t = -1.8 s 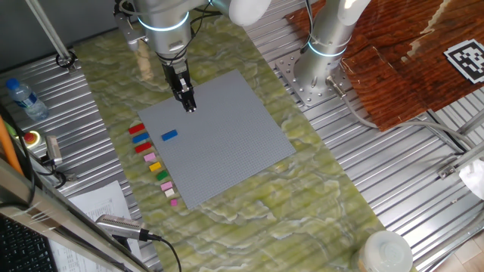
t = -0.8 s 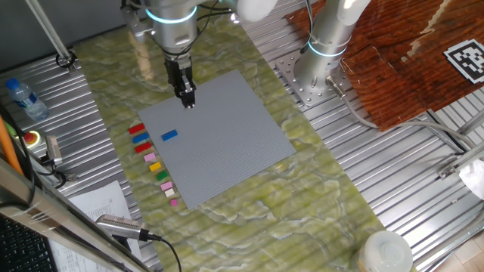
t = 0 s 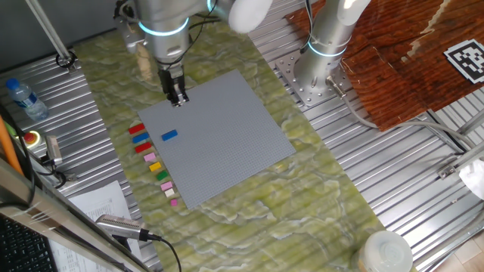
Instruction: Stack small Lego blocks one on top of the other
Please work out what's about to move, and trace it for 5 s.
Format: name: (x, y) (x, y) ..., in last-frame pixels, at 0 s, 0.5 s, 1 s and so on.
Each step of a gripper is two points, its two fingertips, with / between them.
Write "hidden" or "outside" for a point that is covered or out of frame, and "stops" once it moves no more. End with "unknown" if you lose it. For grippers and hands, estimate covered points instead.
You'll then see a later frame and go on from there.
gripper: (177, 106)/(176, 105) (169, 107)/(169, 107) (162, 110)/(162, 110) (156, 113)/(156, 113) (155, 113)/(155, 113) (155, 113)/(155, 113) (155, 114)/(155, 114) (154, 116)/(154, 116) (155, 115)/(155, 115) (156, 118)/(153, 114) (150, 123)/(148, 119)

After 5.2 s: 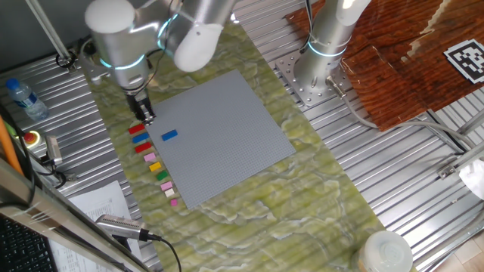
gripper: (147, 124)/(144, 120) (139, 124)/(136, 120) (137, 130)/(132, 122) (136, 130)/(132, 123) stops

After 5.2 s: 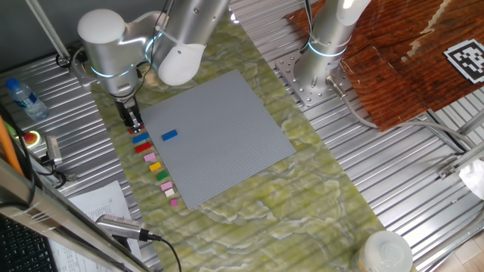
red Lego block: (136, 129) (136, 129) (136, 129) (135, 128) (135, 126) (137, 128) (142, 133) (145, 133) (147, 134) (149, 135) (151, 136)
gripper: (136, 131)/(133, 127) (136, 131)/(133, 126) (136, 131)/(133, 127) (135, 130)/(134, 127) (134, 127)/(132, 124) (138, 130)/(136, 127) (142, 135)/(141, 132) (143, 136)/(142, 133) (147, 137)/(146, 134) stops

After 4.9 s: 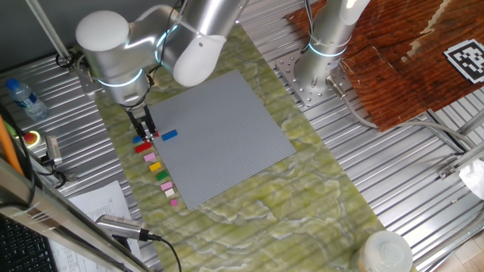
red Lego block: (150, 136) (151, 136) (162, 133) (167, 132) (168, 132) stops
gripper: (150, 138)/(149, 135) (150, 139)/(149, 135) (161, 135)/(159, 132) (166, 134)/(164, 131) stops

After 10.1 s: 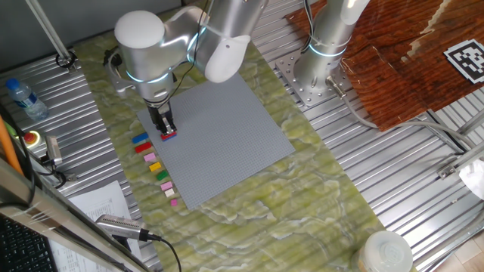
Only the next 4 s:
gripper: (166, 134)/(164, 131) (165, 134)/(165, 134) (166, 134)/(166, 134) (166, 134)/(166, 134) (166, 132)/(166, 132) (167, 130)/(167, 130) (161, 125)/(161, 125) (146, 133)/(143, 128) (142, 133)/(140, 129)

